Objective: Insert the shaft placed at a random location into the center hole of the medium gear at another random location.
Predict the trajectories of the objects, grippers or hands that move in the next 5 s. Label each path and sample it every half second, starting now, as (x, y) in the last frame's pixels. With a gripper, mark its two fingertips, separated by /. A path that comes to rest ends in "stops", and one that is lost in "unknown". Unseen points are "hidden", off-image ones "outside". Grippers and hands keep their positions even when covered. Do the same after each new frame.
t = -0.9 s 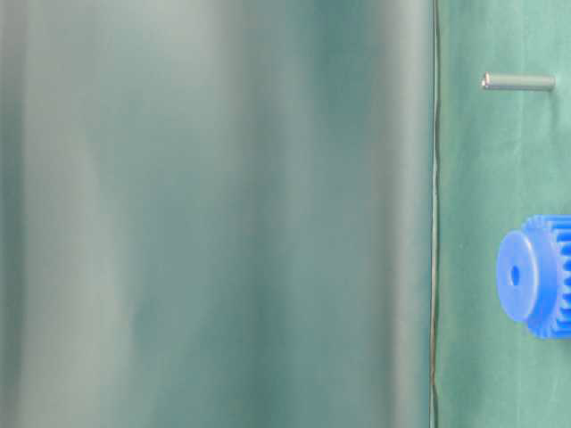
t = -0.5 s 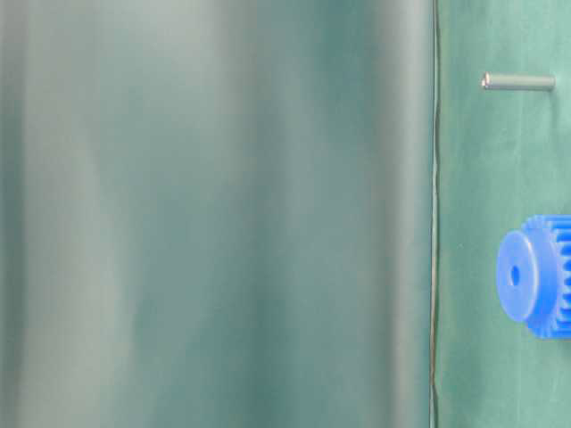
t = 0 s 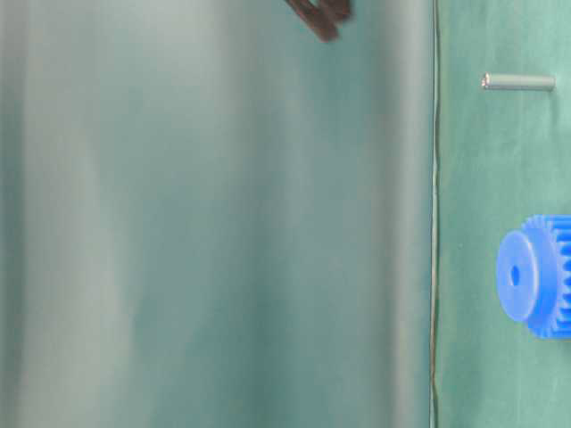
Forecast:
silver metal shaft: (518, 82) (518, 82) (518, 82) (517, 83) (495, 87) (429, 102) (425, 131) (429, 219) (442, 264) (469, 268) (481, 269)
black robot gripper: (344, 18)/(330, 37) (450, 69)/(426, 70) (499, 92)/(472, 86) (495, 97)/(487, 93) (470, 102)/(465, 98) (406, 116)/(401, 112) (401, 145)/(397, 141) (401, 235)/(397, 229) (414, 280)/(409, 273) (441, 288)/(435, 281) (454, 290)/(447, 283)

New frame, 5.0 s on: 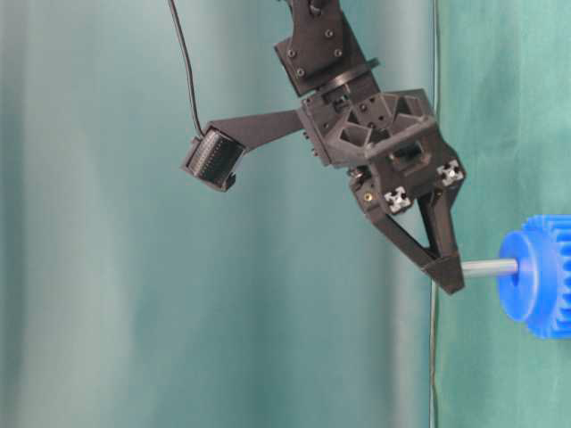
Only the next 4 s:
silver metal shaft: (482, 268) (463, 278) (469, 279) (476, 280) (484, 280) (494, 279) (509, 277) hidden hidden
black robot gripper: (454, 290)/(448, 283) (434, 297)/(428, 290) (440, 299)/(435, 292) (446, 301)/(441, 293) (455, 302)/(449, 294) (466, 301)/(460, 293) (486, 297)/(479, 290) (508, 292)/(501, 284) (508, 292)/(501, 284)

